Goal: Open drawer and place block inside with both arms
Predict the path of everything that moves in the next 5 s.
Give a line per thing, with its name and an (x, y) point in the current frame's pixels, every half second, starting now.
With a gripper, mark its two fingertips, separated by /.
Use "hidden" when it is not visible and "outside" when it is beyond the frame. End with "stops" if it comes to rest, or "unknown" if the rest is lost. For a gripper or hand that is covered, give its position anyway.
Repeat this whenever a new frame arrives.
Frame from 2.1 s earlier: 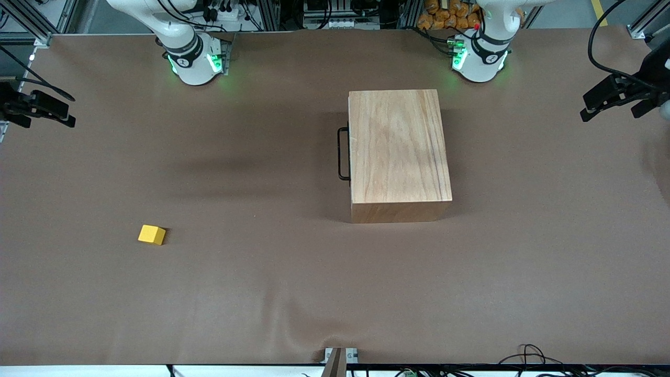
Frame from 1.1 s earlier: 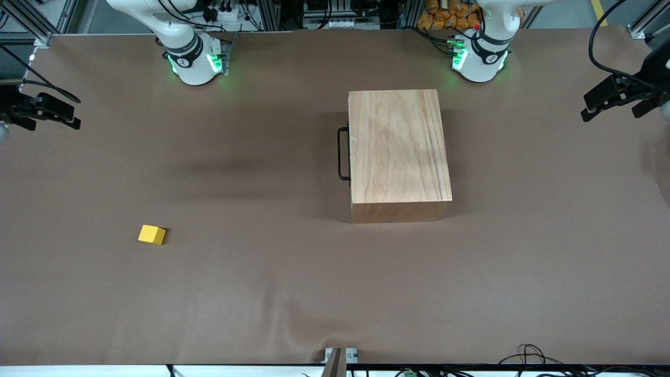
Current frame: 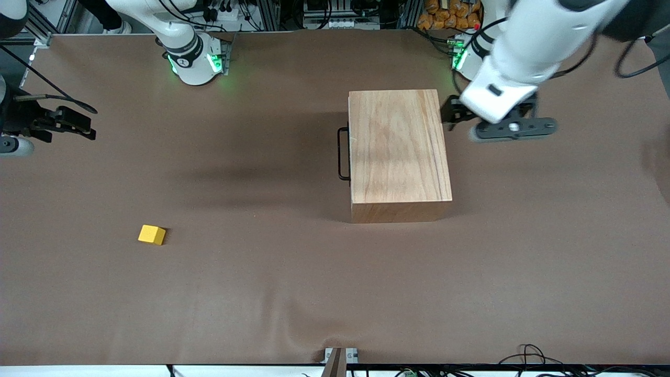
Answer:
robot's left gripper: (452, 127)/(494, 124) (384, 136)/(423, 130) (352, 140)/(388, 132) (337, 145)/(371, 136) (323, 145)/(355, 136) (312, 144)/(343, 136) (307, 151)/(337, 145) (306, 153)/(335, 149) (307, 154)/(336, 152) (312, 153)/(341, 151) (314, 152)/(342, 150)
robot's right gripper: (53, 138)/(93, 135) (62, 153)/(101, 150) (65, 159)/(103, 157) (60, 156)/(100, 154) (60, 151)/(100, 149) stops

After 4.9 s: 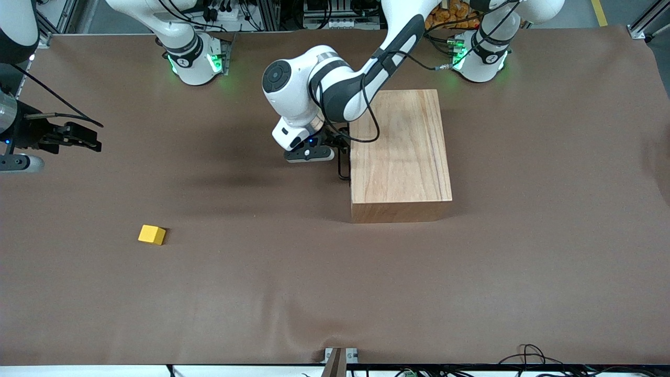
wooden drawer with black handle: (394, 155) (394, 155) (393, 155) (388, 155) (377, 155) (369, 156) (357, 156) (344, 156) stops
robot's left gripper: (314, 152)/(343, 150) (315, 154)/(342, 152) (312, 154)/(339, 153) (307, 154)/(335, 153) (295, 155)/(323, 156) (284, 155)/(313, 157) (277, 154)/(306, 157) (259, 150)/(288, 155) (249, 142)/(279, 148) (289, 128)/(326, 129) (394, 152)/(436, 148)
robot's right gripper: (60, 150)/(99, 147) (60, 149)/(99, 147) (60, 149)/(99, 147) (60, 149)/(99, 147) (60, 149)/(99, 147) (57, 152)/(96, 150) (63, 163)/(101, 162) (77, 190)/(111, 189) (100, 211)/(131, 210) (120, 224)/(149, 223) (124, 237)/(152, 236)

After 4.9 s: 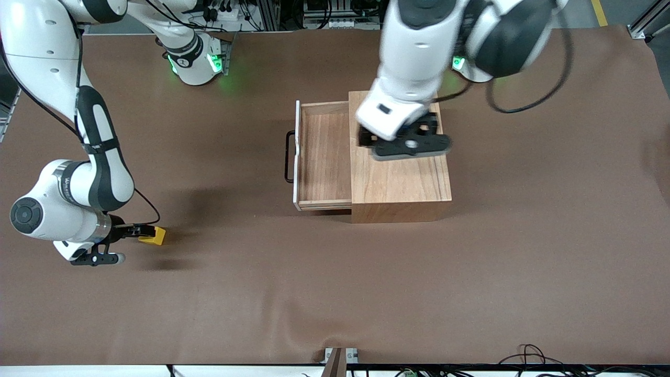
yellow block: (152, 235) (152, 235) (152, 235) (155, 235) (163, 218) (229, 189) (275, 170) (313, 154) (326, 157) stops
robot's left gripper: (373, 151)/(414, 147) (520, 147)/(567, 147) (577, 143)/(625, 141) (593, 133)/(639, 129) (593, 118)/(638, 114) stops
robot's right gripper: (124, 235)/(152, 233) (135, 237)/(161, 237) (140, 236)/(163, 235) (148, 233)/(163, 232) (151, 221)/(168, 216) (219, 191)/(237, 183) (276, 163)/(295, 160) (306, 155)/(325, 154) (316, 157)/(333, 156) (318, 157)/(339, 156) (302, 159)/(333, 159)

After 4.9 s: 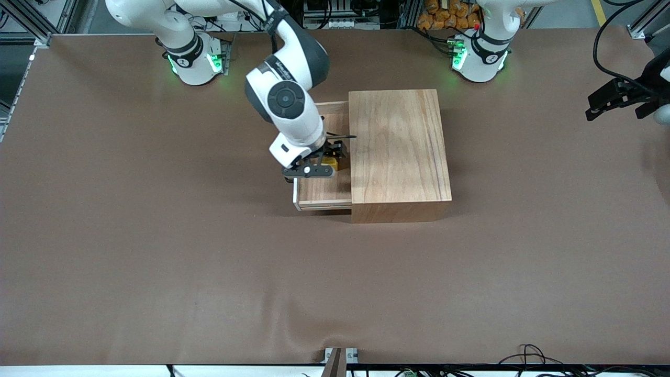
robot's right gripper: (306, 158)/(336, 158) (276, 165)/(309, 167) (204, 182)/(236, 184) (121, 168)/(156, 170) (44, 137)/(85, 135) (24, 118)/(66, 117) (26, 112)/(69, 113) (16, 115)/(58, 118) (19, 119)/(61, 121) stops

